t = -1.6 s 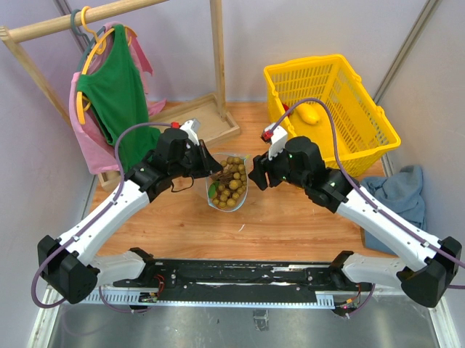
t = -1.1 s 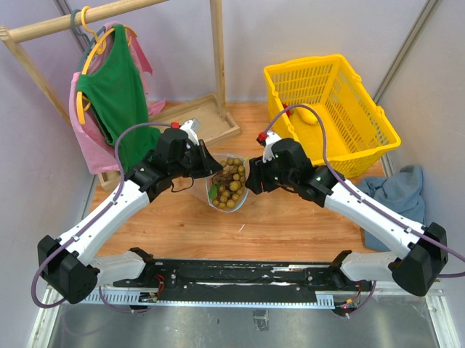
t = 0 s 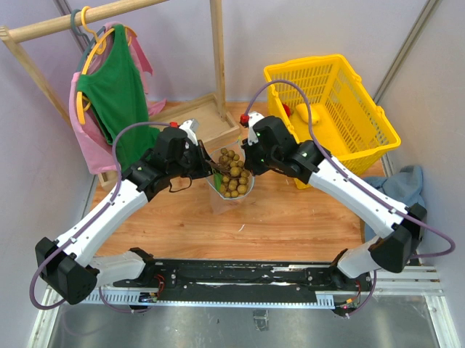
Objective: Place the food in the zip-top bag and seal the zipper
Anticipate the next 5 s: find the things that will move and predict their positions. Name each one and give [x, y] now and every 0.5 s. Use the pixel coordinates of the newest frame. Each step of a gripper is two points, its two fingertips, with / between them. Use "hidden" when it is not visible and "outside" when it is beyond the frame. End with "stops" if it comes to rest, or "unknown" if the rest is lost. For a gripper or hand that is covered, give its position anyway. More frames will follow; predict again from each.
clear zip-top bag: [230, 177] [229, 179] [228, 180] [226, 182] [223, 183] [223, 181] [224, 179] [222, 181] [220, 185] [218, 189] [217, 189]
bunch of brown longans with leaf: [232, 173] [231, 173] [231, 173] [229, 175] [228, 177] [229, 176] [230, 173] [228, 176] [226, 182] [222, 187] [222, 188]
orange food piece: [230, 201] [228, 200] [226, 199] [222, 200] [219, 201] [220, 199] [221, 196] [220, 198] [217, 203] [210, 207] [210, 208]
dark red food piece: hidden hidden hidden hidden hidden hidden hidden hidden [227, 200] [219, 206] [218, 207]
robot's left gripper: [220, 168]/[220, 168] [217, 166]/[217, 166] [217, 169]/[217, 169] [216, 177]/[216, 177] [216, 166]/[216, 166] [219, 161]/[219, 161] [223, 168]/[223, 168] [217, 159]/[217, 159] [214, 162]/[214, 162] [218, 169]/[218, 169] [219, 170]/[219, 170]
robot's right gripper: [246, 166]/[246, 166] [243, 163]/[243, 163] [246, 164]/[246, 164] [242, 168]/[242, 168] [247, 162]/[247, 162] [244, 157]/[244, 157] [248, 164]/[248, 164] [252, 151]/[252, 150] [247, 160]/[249, 159] [237, 165]/[246, 157] [223, 175]/[230, 166]

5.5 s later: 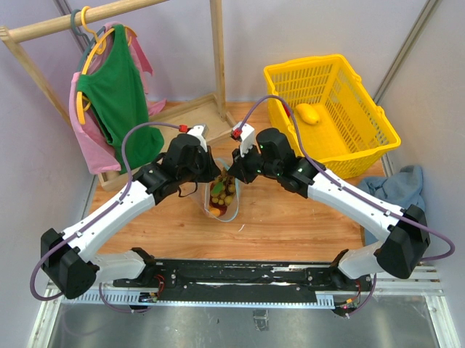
clear zip-top bag: [217, 189] [214, 191] [211, 194] [216, 189] [215, 188] [215, 187] [214, 185] [212, 180] [210, 175] stops
bunch of brown longans with leaf: [222, 189] [220, 191] [218, 194] [224, 191] [223, 189] [223, 188] [221, 185] [218, 180] [214, 174] [211, 169] [214, 168]
orange food piece: [211, 208] [207, 209] [202, 210] [214, 210] [213, 209] [212, 207] [211, 205] [206, 199] [201, 193] [197, 188] [201, 190]
dark red food piece: [219, 207] [216, 208] [214, 210] [221, 208] [220, 206] [219, 204] [218, 202] [214, 196] [210, 191] [206, 186] [209, 186]
robot's left gripper: [220, 171]/[220, 171] [221, 171]/[221, 171] [222, 173]/[222, 173] [222, 170]/[222, 170] [222, 169]/[222, 169] [222, 168]/[222, 168] [219, 168]/[219, 168] [215, 166]/[215, 166] [210, 155]/[210, 155] [205, 150]/[205, 150] [208, 157]/[208, 157]
robot's right gripper: [228, 172]/[229, 171] [224, 178]/[224, 177] [227, 178]/[230, 174] [234, 179]/[248, 167] [234, 194]/[249, 185] [228, 191]/[245, 182] [240, 185]/[240, 185] [242, 155]/[242, 155] [247, 154]/[255, 149] [291, 113]/[311, 105] [296, 117]/[314, 106]

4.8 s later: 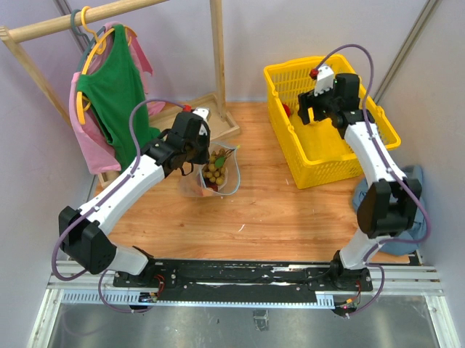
clear zip-top bag: [211, 172] [209, 173] [209, 173] [210, 174] [212, 174] [211, 175] [209, 175] [213, 179] [217, 183] [220, 185] [222, 187]
bunch of brown longans with leaf: [215, 167] [214, 169] [214, 169] [215, 169] [217, 170] [217, 171] [214, 172] [219, 177] [224, 182] [226, 183] [228, 182]
yellow mango: [307, 114] [307, 114] [307, 114] [311, 109] [319, 100] [294, 109] [236, 165] [231, 172] [228, 178] [226, 184] [223, 191]
orange food piece: [202, 190] [199, 190] [199, 190] [200, 191] [203, 191] [203, 192] [201, 191] [207, 195] [213, 198] [216, 201] [220, 205]
dark red food piece: [211, 185] [207, 187] [207, 187] [208, 188] [211, 188] [210, 189] [208, 189] [215, 192] [222, 195] [225, 199] [228, 202]
robot's left gripper: [208, 155]/[208, 155] [208, 158]/[208, 158] [208, 157]/[208, 157] [211, 159]/[211, 159] [212, 158]/[212, 158] [211, 157]/[211, 157] [211, 157]/[211, 157] [218, 159]/[218, 159] [221, 163]/[221, 163] stops
robot's right gripper: [299, 113]/[318, 104] [298, 114]/[316, 104] [297, 124]/[314, 115] [301, 126]/[314, 121] [316, 105]/[333, 102] [272, 125]/[290, 121] [229, 188]/[242, 179] [222, 195]/[236, 189] [222, 187]/[237, 182] [220, 188]/[235, 183] [227, 185]/[244, 176]

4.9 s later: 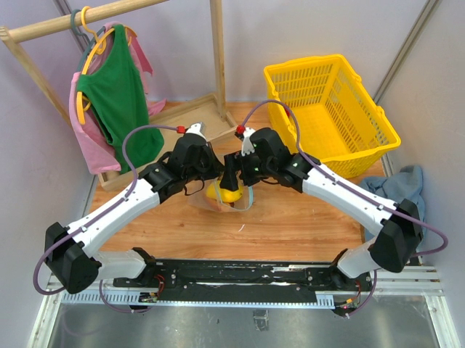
clear zip-top bag: [222, 187] [222, 185] [228, 179] [225, 177] [218, 176] [212, 175] stops
bunch of brown longans with leaf: [227, 183] [228, 177] [231, 170] [228, 168] [222, 168] [217, 168] stops
yellow mango: [224, 191] [223, 189] [228, 184] [224, 182] [217, 180] [209, 178] stops
red apple: [284, 110] [284, 110] [284, 110] [284, 110] [284, 110] [284, 110] [286, 111] [288, 111] [290, 113] [294, 118] [306, 115]
orange food piece: [219, 205] [221, 204] [229, 201] [224, 198] [214, 195] [204, 192] stops
dark red food piece: [228, 202] [227, 202] hidden hidden hidden hidden [206, 191] stops
robot's left gripper: [224, 167]/[224, 167] [223, 165]/[223, 165] [220, 164]/[220, 164] [208, 160]/[208, 160] [204, 148]/[204, 148] [205, 152]/[205, 152] [207, 154]/[207, 154] stops
robot's right gripper: [221, 185]/[239, 177] [240, 188]/[256, 181] [244, 181]/[244, 181] [244, 166]/[248, 164] [283, 107]/[300, 102] [291, 112]/[306, 112] [277, 109]/[292, 110] [275, 106]/[288, 108] [275, 118]/[289, 120] [276, 120]/[290, 121] [290, 113]/[306, 114]

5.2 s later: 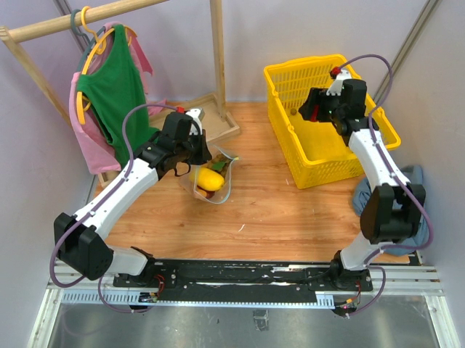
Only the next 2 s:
clear zip-top bag: [210, 175] [210, 175] [215, 178] [220, 180] [220, 181]
bunch of brown longans with leaf: [217, 169] [217, 170] [223, 169] [229, 167] hidden
yellow mango: [207, 178] [207, 180] [212, 183] [217, 184] [220, 185]
red apple: [312, 112] [278, 127] [252, 152] [230, 174] [235, 172]
orange food piece: [201, 193] [201, 194] [207, 196] [213, 197] [218, 199]
robot's left gripper: [211, 157]/[211, 157] [211, 156]/[211, 156] [220, 155]/[220, 155] [227, 160]/[227, 160] [231, 166]/[231, 166]
robot's right gripper: [301, 109]/[320, 109] [263, 130]/[283, 123] [218, 180]/[230, 163] [220, 182]/[235, 167] [225, 178]/[240, 165]

